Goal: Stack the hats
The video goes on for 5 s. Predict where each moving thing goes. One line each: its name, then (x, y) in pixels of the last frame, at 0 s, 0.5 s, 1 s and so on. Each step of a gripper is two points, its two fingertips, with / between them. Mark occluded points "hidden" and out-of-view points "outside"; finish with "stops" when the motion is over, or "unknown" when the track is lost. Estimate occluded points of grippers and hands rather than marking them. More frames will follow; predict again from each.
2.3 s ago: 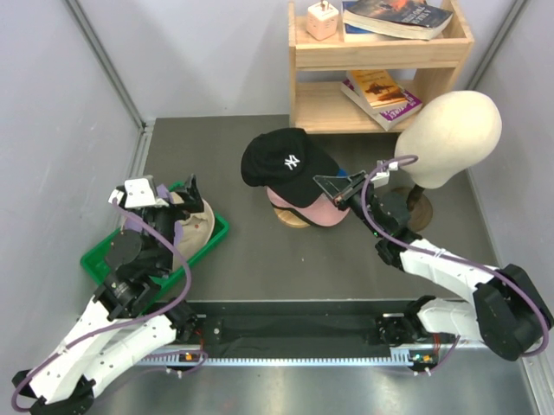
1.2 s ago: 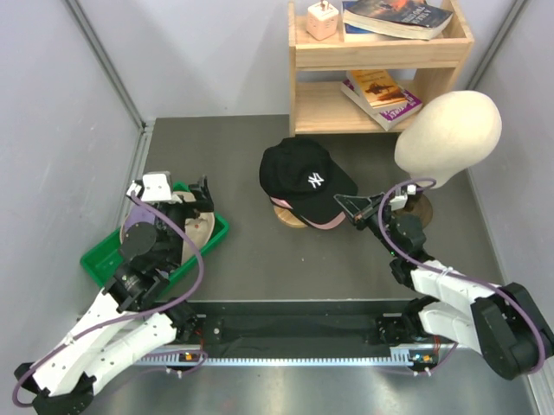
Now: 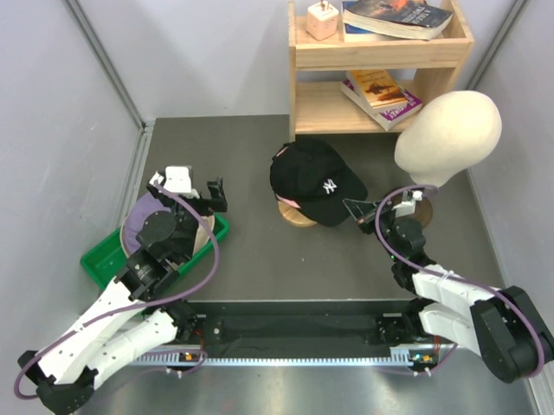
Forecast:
robot's left gripper: (184, 175)/(221, 177) (188, 176)/(225, 178) (189, 176)/(226, 178) (192, 176)/(228, 179) (192, 176)/(229, 179) (194, 176)/(230, 179) (189, 178)/(226, 180) (181, 190)/(212, 197) (167, 205)/(196, 214) (164, 231)/(195, 224) (151, 236)/(179, 220)
robot's right gripper: (347, 201)/(347, 202) (345, 208)/(353, 217) (342, 215)/(351, 224) (338, 215)/(343, 219) (337, 217)/(338, 217) (334, 220)/(335, 221) (338, 215)/(346, 223) (349, 214)/(364, 222) (357, 211)/(375, 217) (359, 211)/(378, 217) (362, 209)/(380, 214)

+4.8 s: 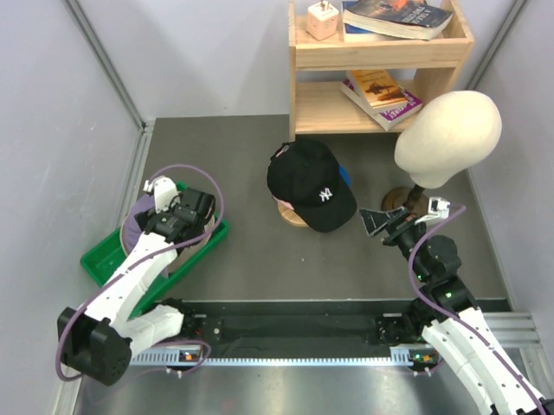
purple LA cap: (153, 228) (153, 228) (151, 230) (152, 228) (178, 213) (203, 193) (221, 184) (225, 180) (223, 193) (235, 178) (266, 161)
pink bucket hat with beige lining: (168, 231) (168, 231) (165, 233) (164, 233) (178, 226) stops
robot's left gripper: (149, 236)/(178, 221) (158, 236)/(187, 224) (167, 236)/(181, 230) (167, 231)/(167, 231) (166, 209)/(166, 209) (183, 190)/(183, 190) (195, 185)/(195, 185) (197, 185)/(197, 185) (187, 189)/(211, 181) (152, 169)/(185, 156) (162, 174)/(195, 163)
robot's right gripper: (361, 209)/(379, 214) (362, 208)/(380, 214) (365, 208)/(383, 213) (367, 208)/(385, 213) (362, 204)/(381, 204) (314, 207)/(332, 190) (219, 241)/(244, 207) (203, 233)/(224, 207) (216, 221)/(217, 220) (275, 167)/(276, 166) (302, 164)/(302, 164)

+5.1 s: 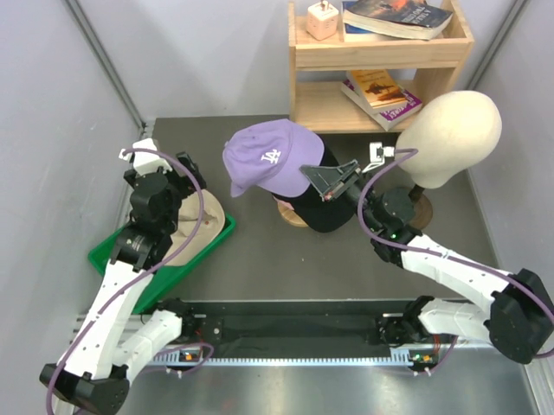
purple LA cap: (273, 157) (285, 167) (295, 171) (305, 175) (314, 179) (316, 179) (318, 179) (319, 183) (319, 184) (314, 188) (314, 190)
robot's left gripper: (161, 176)/(194, 164) (157, 178)/(190, 167) (164, 177)/(197, 168) (201, 172)/(231, 169) (239, 154)/(264, 151) (249, 154)/(272, 152) (257, 158)/(280, 157) (255, 161)/(279, 160) (255, 164)/(279, 162) (252, 163)/(277, 161) (255, 171)/(279, 166)
robot's right gripper: (302, 166)/(302, 166) (316, 177)/(316, 177) (335, 185)/(335, 186) (344, 199)/(344, 199) (345, 200)/(345, 200) (345, 200)/(345, 200) (347, 201)/(347, 201) (350, 204)/(350, 204) (348, 207)/(348, 207) (340, 215)/(340, 215) (337, 218)/(338, 219)

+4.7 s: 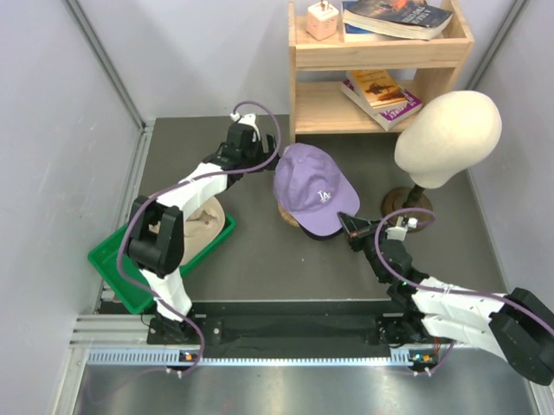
black NY cap: (313, 192) (313, 193) (313, 192) (301, 188) (286, 188) (279, 188) stops
purple LA cap: (314, 188) (313, 191) (313, 189) (302, 185) (286, 185) (279, 185) stops
pink bucket hat with beige lining: (177, 227) (177, 227) (177, 227) (177, 227) (177, 227) (177, 227) (177, 227) (177, 227) (173, 227) (177, 211) (201, 182)
light wooden hat stand: (299, 196) (299, 196) (299, 196) (291, 197) (276, 200) (269, 202) stops
robot's left gripper: (253, 165)/(277, 162) (256, 171)/(280, 167) (251, 172)/(277, 167) (226, 160)/(255, 158) (193, 185)/(224, 181) (194, 188)/(224, 180) (188, 193)/(215, 181) (196, 213)/(221, 201) (206, 212)/(215, 208) (194, 190)/(194, 190) (203, 154)/(203, 154)
robot's right gripper: (340, 216)/(340, 216) (336, 219)/(336, 220) (344, 226)/(347, 236) (357, 233)/(369, 248) (360, 231)/(378, 242) (351, 232)/(372, 240) (345, 234)/(366, 240) (345, 232)/(366, 237) (346, 233)/(366, 237) (338, 221)/(359, 220) (300, 209)/(317, 191)

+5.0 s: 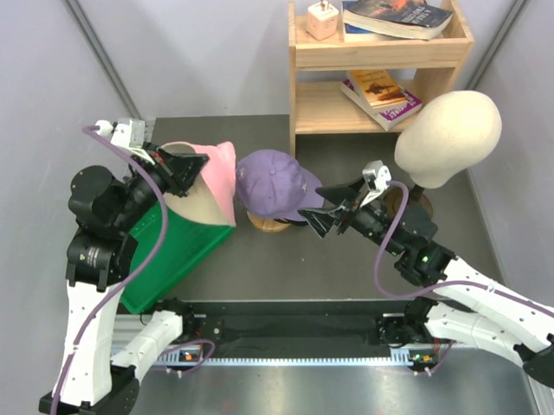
pink bucket hat with beige lining: (202, 183) (255, 198) (247, 207) (263, 199) (339, 162) (422, 127) (457, 110) (465, 106) (459, 119) (458, 123) (458, 124)
robot's left gripper: (207, 154)/(207, 154) (235, 163)/(235, 163) (235, 166)/(235, 166) (235, 168)/(235, 168) (237, 142)/(243, 159) (225, 164)/(247, 164) (221, 170)/(244, 171) (224, 173)/(247, 174) (231, 175)/(253, 176) (281, 176)/(304, 181) (325, 153)/(347, 160)
robot's right gripper: (299, 209)/(315, 190) (295, 208)/(309, 180) (286, 202)/(300, 170) (281, 200)/(283, 191) (340, 156)/(340, 155) (479, 99)/(479, 99) (533, 84)/(534, 84) (499, 77)/(500, 77) (468, 86)/(469, 86) (454, 95)/(488, 90) (468, 96)/(524, 100)

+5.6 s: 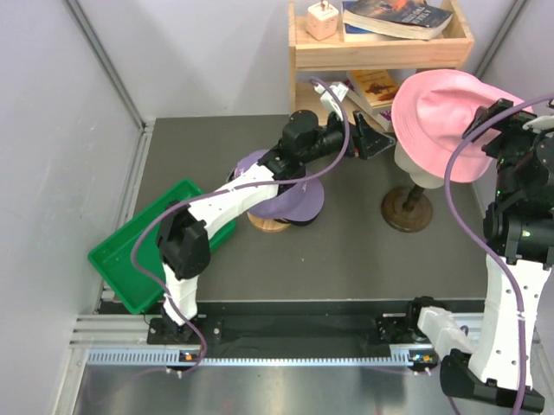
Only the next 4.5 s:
pink bucket hat with beige lining: (455, 124) (455, 127) (454, 129) (454, 130) (453, 127) (452, 124) (449, 131) (444, 145) stops
robot's left gripper: (375, 135)/(394, 140) (394, 125)/(405, 127) (398, 127)/(398, 127) (392, 134)/(392, 134) (392, 124)/(392, 124) (389, 121)/(389, 121) (388, 129)/(388, 129) (380, 137)/(380, 137) (353, 126)/(377, 125) (258, 109)/(295, 108)
robot's right gripper: (481, 107)/(527, 122) (479, 113)/(519, 128) (478, 114)/(516, 130) (480, 126)/(515, 144) (476, 157)/(498, 176) (488, 142)/(501, 149) (501, 120)/(504, 122) (498, 100)/(506, 104) (497, 89)/(531, 100) (425, 80)/(461, 70)

